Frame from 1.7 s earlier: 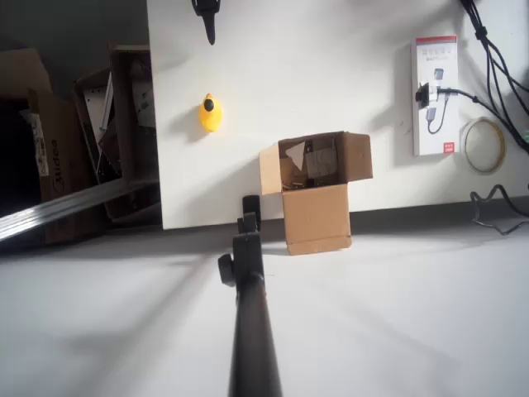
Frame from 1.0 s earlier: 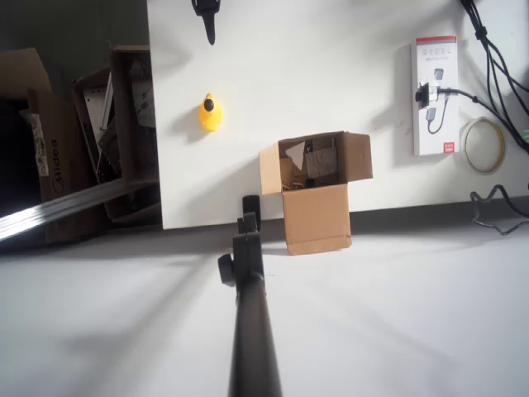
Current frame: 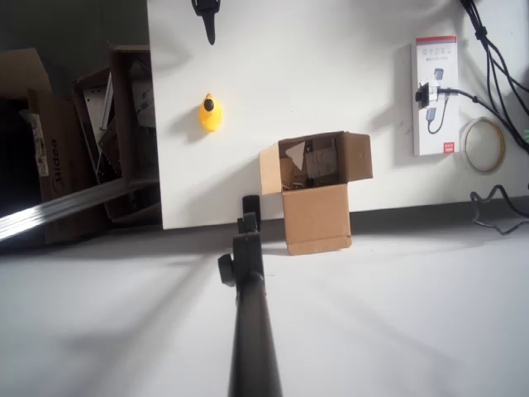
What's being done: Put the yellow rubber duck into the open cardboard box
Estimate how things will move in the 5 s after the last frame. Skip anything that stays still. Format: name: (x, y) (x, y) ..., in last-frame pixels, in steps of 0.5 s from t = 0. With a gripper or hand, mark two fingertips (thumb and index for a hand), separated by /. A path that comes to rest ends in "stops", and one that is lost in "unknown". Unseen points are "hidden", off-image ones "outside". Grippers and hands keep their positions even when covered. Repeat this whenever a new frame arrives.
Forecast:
black robot gripper: (212, 44)/(212, 41) (211, 43)/(211, 41) (211, 43)/(211, 41) (206, 43)/(206, 41) (198, 43)/(198, 41) (195, 67)/(195, 63) (204, 98)/(203, 86) (212, 112)/(210, 93) (215, 116)/(213, 95) (211, 119)/(210, 100) (210, 114)/(209, 102)
human hand: outside outside outside outside outside outside (516, 32)/(527, 36) (520, 45)/(527, 52) (521, 56)/(527, 64) (522, 61)/(527, 70) (521, 57)/(527, 64)

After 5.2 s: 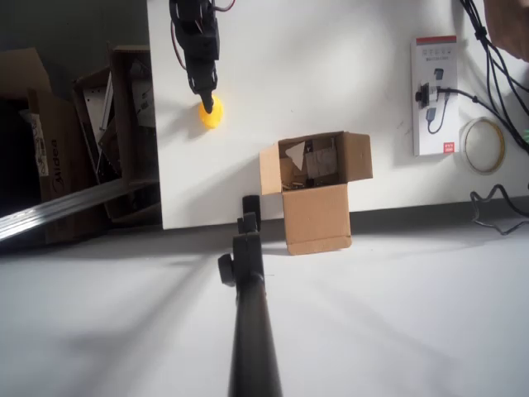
yellow rubber duck: (211, 110) (223, 108) (262, 124) (288, 139) (300, 142) (305, 145) (299, 159) (292, 166) stops
black robot gripper: (209, 112)/(209, 103) (222, 108)/(221, 100) (260, 123)/(257, 114) (288, 137)/(284, 128) (299, 140)/(295, 131) (304, 143)/(300, 134) (306, 148)/(297, 136) (294, 143)/(288, 135) (261, 110)/(260, 107) (222, 61)/(222, 58) outside

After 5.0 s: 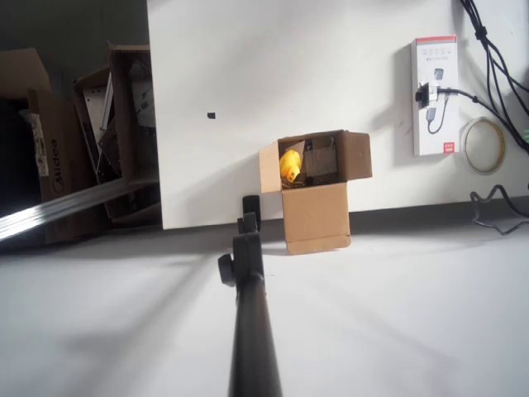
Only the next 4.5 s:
black robot gripper: outside outside (184, 26)/(184, 23) (192, 37)/(192, 34) (200, 47)/(200, 44) (206, 54)/(206, 51) stops

